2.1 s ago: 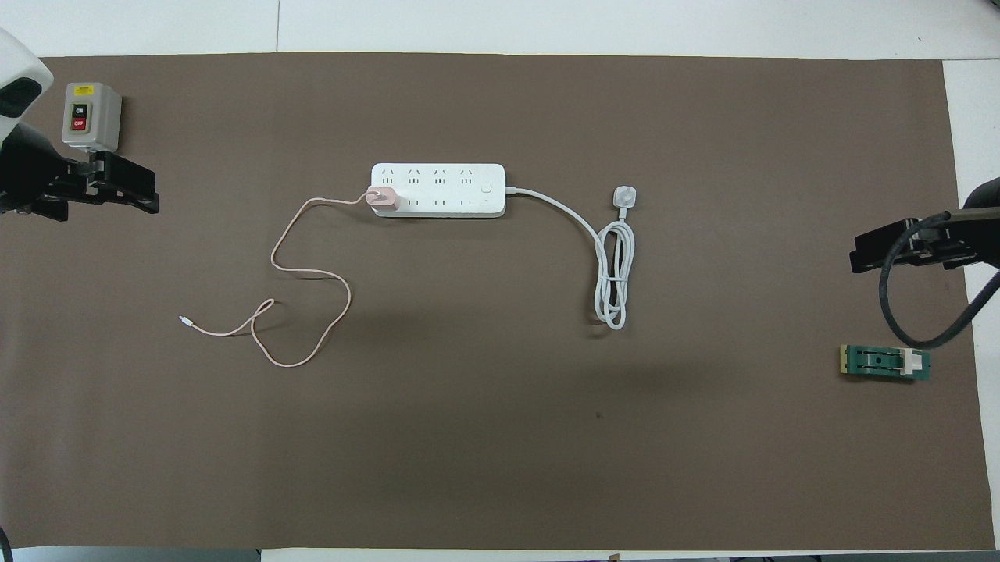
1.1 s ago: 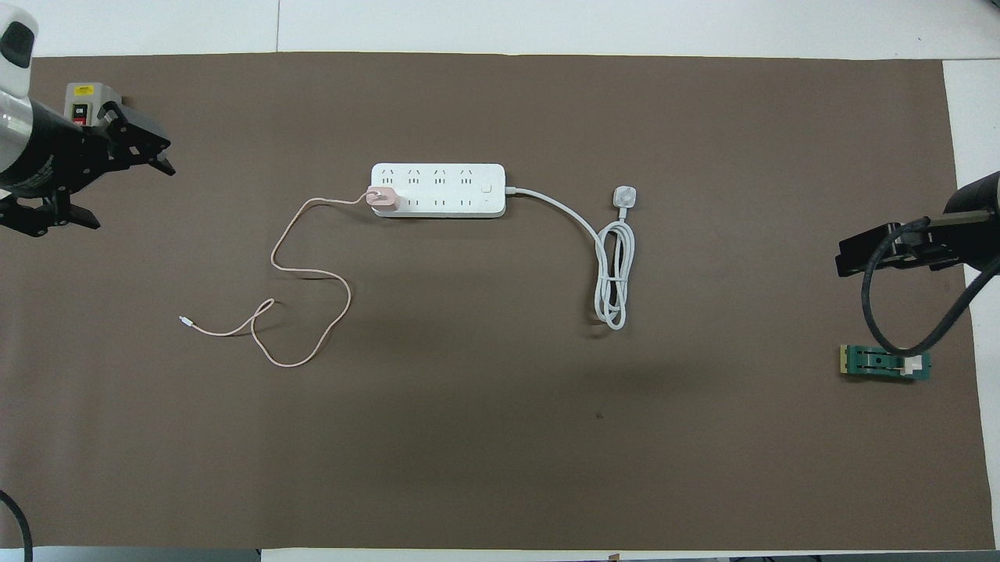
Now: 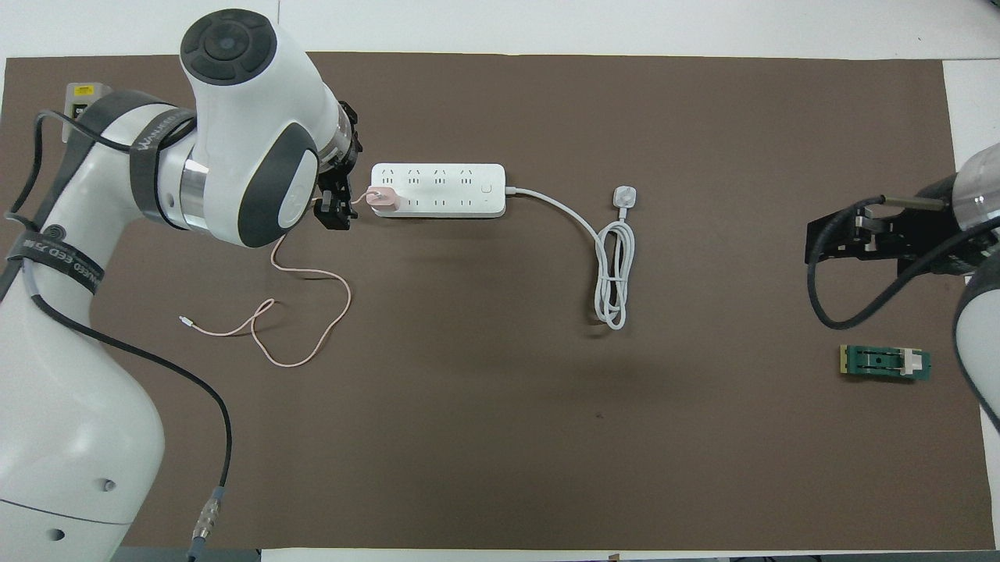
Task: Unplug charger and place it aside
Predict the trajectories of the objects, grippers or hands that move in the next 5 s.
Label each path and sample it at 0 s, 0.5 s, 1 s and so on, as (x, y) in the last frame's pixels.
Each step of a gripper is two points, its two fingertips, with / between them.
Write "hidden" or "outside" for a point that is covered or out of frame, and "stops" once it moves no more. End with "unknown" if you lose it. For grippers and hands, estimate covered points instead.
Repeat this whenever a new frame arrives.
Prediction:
robot's left gripper: (354, 151)/(350, 212) (369, 151)/(368, 209) (375, 151)/(374, 207) (377, 165)/(375, 216) (384, 176)/(383, 217) (388, 199)/(388, 200) stops
robot's right gripper: (895, 268)/(809, 253) (737, 303)/(690, 236) (566, 285)/(546, 220) (524, 235)/(516, 177) (499, 217)/(493, 163) (490, 206)/(486, 154) (481, 212)/(476, 160) (480, 208)/(476, 155) (477, 212)/(472, 160) stops

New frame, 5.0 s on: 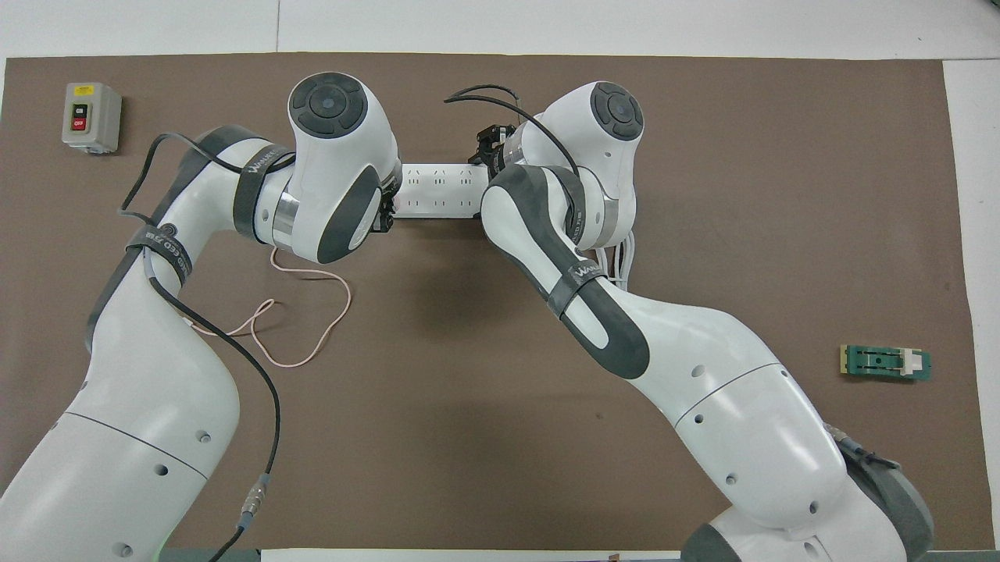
pink charger with cable: hidden hidden (380, 197) (345, 196) (275, 226) (186, 275) (211, 284) stops
robot's left gripper: (388, 199)/(388, 200) (388, 199)/(388, 200) (384, 198)/(384, 198) (341, 188)/(341, 189) (295, 200)/(295, 200) (161, 290)/(160, 290) (205, 280)/(193, 283) (182, 271)/(126, 285) (34, 225)/outside (35, 208)/outside (52, 226)/outside
robot's right gripper: (478, 213)/(473, 163) (478, 212)/(473, 164) (478, 212)/(473, 164) (478, 212)/(473, 164) (481, 211)/(476, 159) (537, 194)/(521, 136) (683, 176)/(628, 130) (818, 176)/(738, 157) (887, 240)/(800, 226) (905, 248)/(819, 245) (900, 234)/(816, 235)

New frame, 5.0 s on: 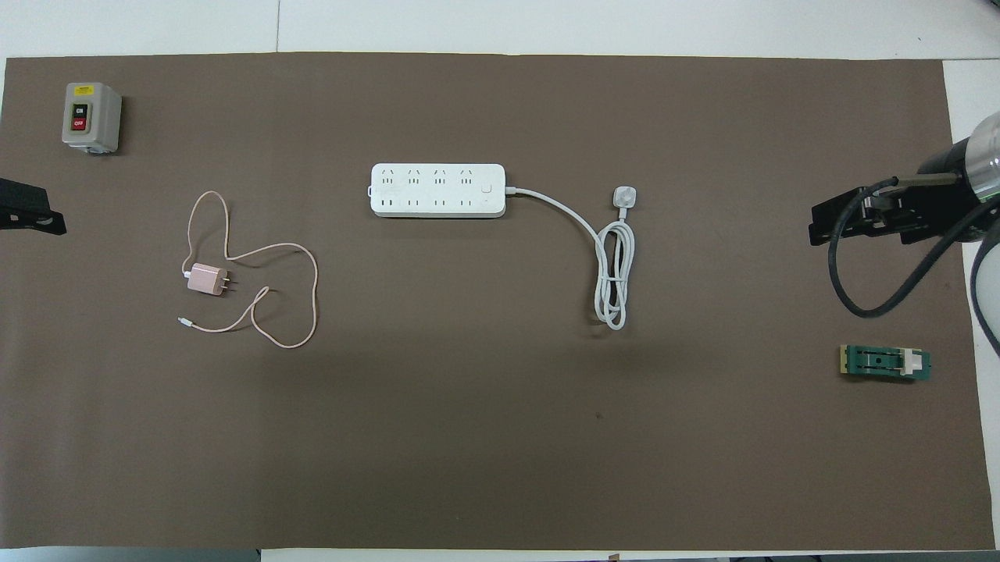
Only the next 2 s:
robot's left gripper: (52, 224)/outside (62, 237)/outside (74, 250)/outside (89, 253)/(5, 249) (84, 252)/outside
robot's right gripper: (901, 234)/(817, 235) (907, 235)/(824, 238) (913, 236)/(830, 239) (927, 235)/(843, 237) (957, 233)/(871, 234)

